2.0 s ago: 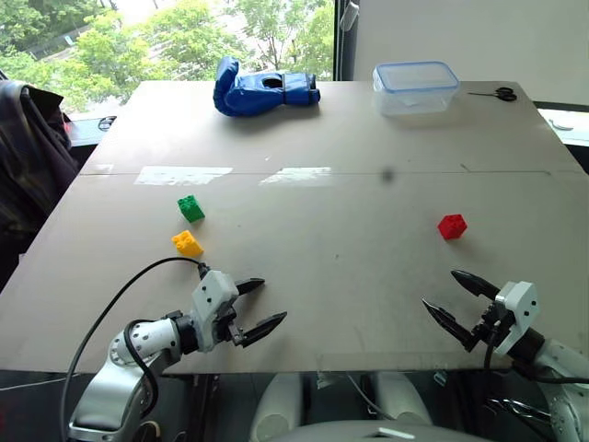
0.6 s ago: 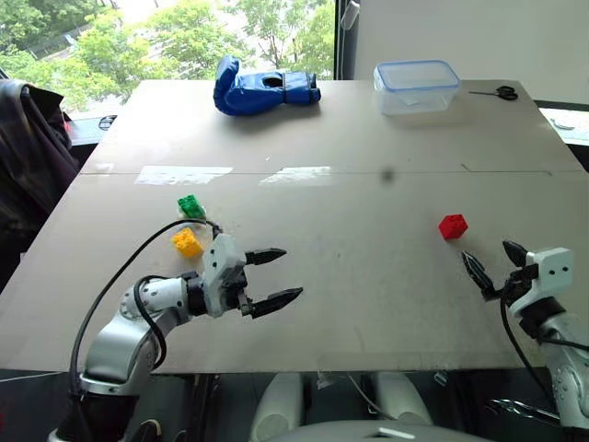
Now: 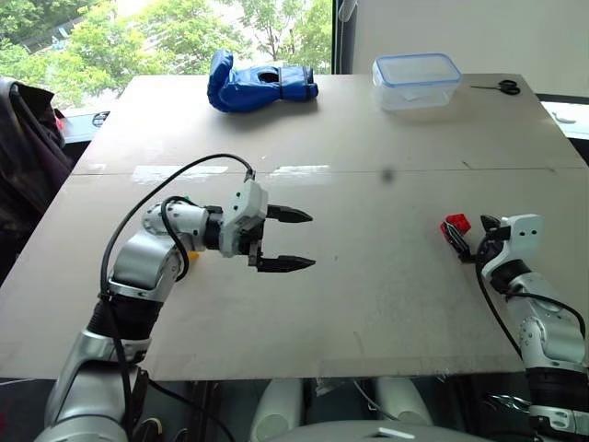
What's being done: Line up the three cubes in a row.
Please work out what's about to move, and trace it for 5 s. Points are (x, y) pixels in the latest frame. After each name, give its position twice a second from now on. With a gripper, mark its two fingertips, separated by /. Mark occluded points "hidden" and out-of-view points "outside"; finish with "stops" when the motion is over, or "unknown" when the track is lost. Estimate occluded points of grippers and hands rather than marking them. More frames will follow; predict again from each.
red cube: (456, 227) (456, 221) (409, 257) (389, 260) (389, 254) stops
left gripper: (313, 219)/(316, 262) (313, 216)/(316, 260) (310, 228)/(310, 273) (309, 230)/(307, 275) (308, 229)/(307, 274) (274, 224)/(283, 259) (217, 214)/(242, 234) (177, 207)/(216, 215) (168, 203)/(204, 206) (168, 208)/(202, 211) (172, 202)/(210, 203)
right gripper: (480, 215)/(445, 221) (465, 216)/(447, 221) (412, 247)/(405, 265) (389, 245)/(385, 273) (388, 236)/(386, 273) (392, 226)/(387, 268) (391, 213)/(380, 257) (395, 202)/(378, 246) (397, 192)/(379, 238) (396, 163)/(378, 212) (394, 167)/(377, 215)

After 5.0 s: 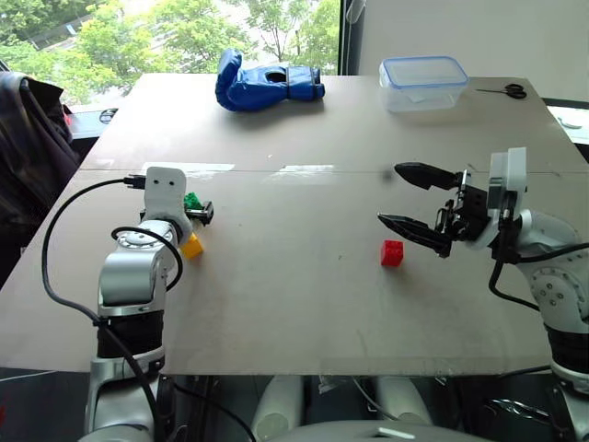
green cube: (191, 205) (194, 198) (260, 185) (309, 222) (331, 243) (334, 247) (332, 248) (333, 248) stops
left gripper: (172, 202)/(210, 203) (182, 195)/(203, 194) (249, 175)/(261, 188) (303, 208)/(308, 227) (328, 229)/(331, 247) (331, 232)/(333, 256) (328, 229)/(329, 264) (252, 188)/(269, 218) (142, 219)/(186, 224) (168, 247)/(211, 247) (175, 241)/(214, 240)
right gripper: (394, 167)/(377, 215) (394, 169)/(377, 218) (399, 174)/(380, 219) (421, 196)/(402, 239) (439, 218)/(420, 262) (441, 222)/(423, 267) (439, 219)/(421, 264) (424, 212)/(409, 259) (399, 204)/(390, 254) (394, 207)/(387, 256) (396, 209)/(387, 259)

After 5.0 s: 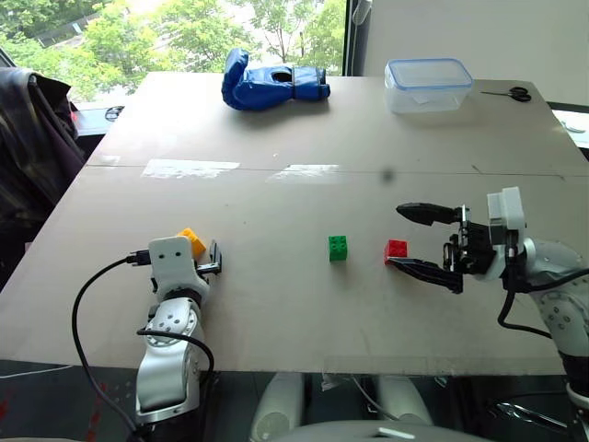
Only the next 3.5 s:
yellow cube: (190, 243) (190, 243) (206, 222) (303, 239) (292, 249) (286, 250) stops
left gripper: (175, 241)/(214, 240) (175, 242)/(213, 240) (196, 225)/(219, 223) (298, 229)/(303, 251) (288, 237)/(291, 258) (280, 236)/(282, 264) (267, 229)/(267, 268) (252, 226)/(254, 265)
right gripper: (396, 209)/(387, 259) (398, 204)/(387, 253) (396, 204)/(386, 252) (403, 211)/(392, 258) (408, 214)/(394, 260) (409, 214)/(395, 261) (415, 221)/(402, 267) (423, 232)/(410, 277)

